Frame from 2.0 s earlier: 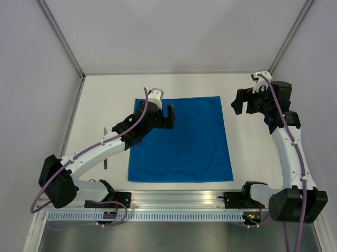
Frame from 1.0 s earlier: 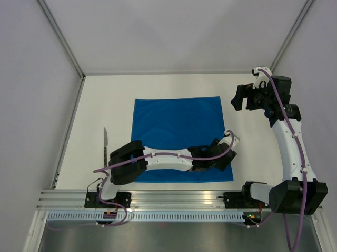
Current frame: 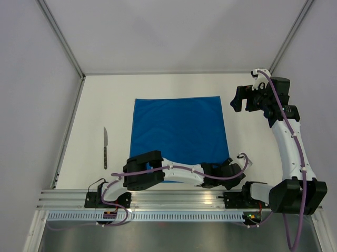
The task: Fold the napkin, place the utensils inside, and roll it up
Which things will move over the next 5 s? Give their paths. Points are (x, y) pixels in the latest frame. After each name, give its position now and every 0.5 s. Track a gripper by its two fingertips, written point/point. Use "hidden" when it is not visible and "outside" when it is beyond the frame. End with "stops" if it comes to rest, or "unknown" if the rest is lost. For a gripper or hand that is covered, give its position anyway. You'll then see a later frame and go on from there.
blue cloth napkin: (180, 141) (180, 141) (180, 141) (180, 141) (180, 141) (180, 142) (181, 142) (180, 141) (179, 140) (172, 135) (166, 130)
robot's left gripper: (227, 173)/(234, 181) (230, 175)/(232, 178) (229, 175)/(229, 175) (233, 171)/(234, 171) (232, 176)/(236, 181) (233, 176)/(236, 180) (234, 177)/(234, 177) (234, 175)/(234, 175) (226, 158)/(226, 158) (193, 124)/(193, 124) (167, 107)/(167, 107)
robot's right gripper: (232, 103)/(249, 100) (232, 103)/(249, 100) (232, 103)/(248, 101) (231, 104)/(248, 101) (231, 104)/(248, 101) (231, 104)/(248, 102) (231, 105)/(248, 102) (231, 105)/(248, 102) (231, 105)/(248, 102) (228, 108)/(244, 105) (227, 109)/(242, 106)

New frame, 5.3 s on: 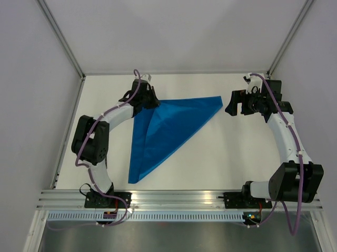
robot's left gripper: (160, 103)/(160, 103) (154, 99)/(154, 99) (149, 99)/(149, 99) (146, 98)/(146, 98) (144, 97)/(144, 97) (143, 97)/(143, 97) (142, 95)/(142, 95) (142, 95)/(142, 95) (142, 97)/(142, 97) (134, 99)/(142, 95) (112, 119)/(122, 112)
robot's right gripper: (226, 109)/(241, 107) (226, 110)/(241, 107) (226, 110)/(241, 107) (226, 110)/(241, 107) (226, 110)/(241, 107) (226, 110)/(241, 107) (226, 110)/(241, 107) (226, 110)/(241, 107) (226, 110)/(241, 107) (226, 111)/(241, 108) (221, 114)/(234, 111)

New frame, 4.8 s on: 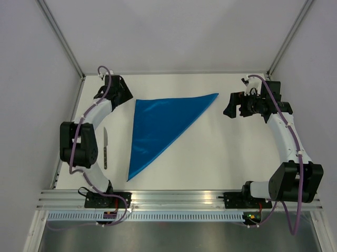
dark-handled knife: (105, 148) (105, 148) (106, 147) (109, 143) (112, 139) (135, 131) (165, 124) (179, 128) (180, 130) stops
robot's left gripper: (120, 101)/(130, 96) (106, 146)/(116, 139) (102, 156)/(111, 148) (110, 147)/(114, 143) (113, 141)/(113, 141) (123, 108)/(123, 108) (169, 119)/(169, 119) (178, 129)/(178, 129) (179, 132)/(179, 132) stops
robot's right gripper: (224, 112)/(239, 109) (217, 118)/(229, 115) (216, 120)/(227, 117) (216, 120)/(227, 118) (216, 121)/(227, 118) (217, 119)/(229, 116) (219, 116)/(233, 113) stops

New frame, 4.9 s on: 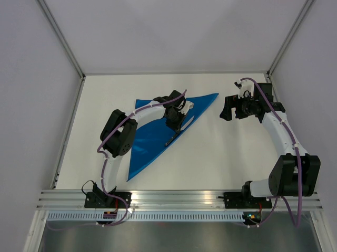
robot's left gripper: (179, 133)/(179, 133) (179, 133)/(179, 133) (178, 132)/(179, 133) (176, 130)/(181, 133) (150, 91)/(159, 92) (107, 97)/(118, 94) (104, 106)/(115, 102) (105, 106)/(116, 102) (105, 106)/(116, 102) (110, 105)/(121, 102) (118, 102)/(130, 99)
robot's right gripper: (221, 115)/(235, 112) (221, 115)/(235, 112) (221, 115)/(235, 112) (221, 115)/(235, 112) (192, 125)/(202, 114) (149, 176)/(150, 159) (138, 184)/(137, 170) (133, 181)/(133, 171) (133, 176)/(133, 175) (132, 166)/(132, 166) (144, 140)/(144, 140)

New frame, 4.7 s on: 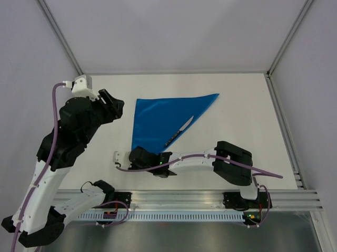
blue cloth napkin: (162, 124) (165, 121) (168, 118) (170, 117) (170, 116) (170, 116) (170, 116) (170, 116) (169, 117) (166, 118) (164, 120)
robot's left gripper: (112, 104)/(123, 101) (126, 99)/(137, 97) (143, 97)/(154, 96) (156, 110)/(166, 110) (165, 119)/(174, 118) (173, 127)/(181, 127) (175, 126)/(183, 126) (175, 125)/(183, 125) (168, 120)/(176, 119) (155, 116)/(163, 113) (150, 119)/(157, 116)
robot's right gripper: (135, 158)/(135, 158) (158, 127)/(158, 127) (187, 118)/(187, 118) (191, 118)/(191, 118) (195, 111)/(202, 106) (215, 101)/(223, 100) (215, 98)/(222, 100) (214, 96)/(216, 98) (213, 95)/(213, 95) (183, 108)/(183, 108) (173, 129)/(173, 129)

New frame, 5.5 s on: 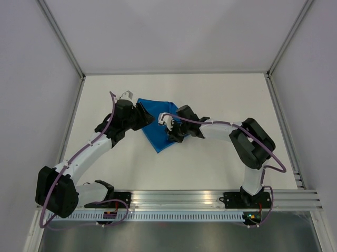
robot's left gripper: (147, 121)/(154, 118) (143, 120)/(151, 116) (141, 119)/(149, 114) (140, 124)/(143, 122) (136, 131)/(136, 131) (138, 123)/(138, 123) (144, 114)/(144, 114) (142, 113)/(146, 111) (130, 95)/(137, 91) (125, 84)/(133, 80) (122, 81)/(130, 77)
robot's right gripper: (168, 140)/(168, 140) (162, 141)/(163, 139) (160, 143)/(161, 139) (188, 110)/(192, 106) (194, 118)/(197, 115) (191, 124)/(193, 122) (189, 133)/(191, 131) (193, 134)/(195, 131) (193, 125)/(197, 118) (176, 148)/(176, 138) (172, 150)/(172, 141)

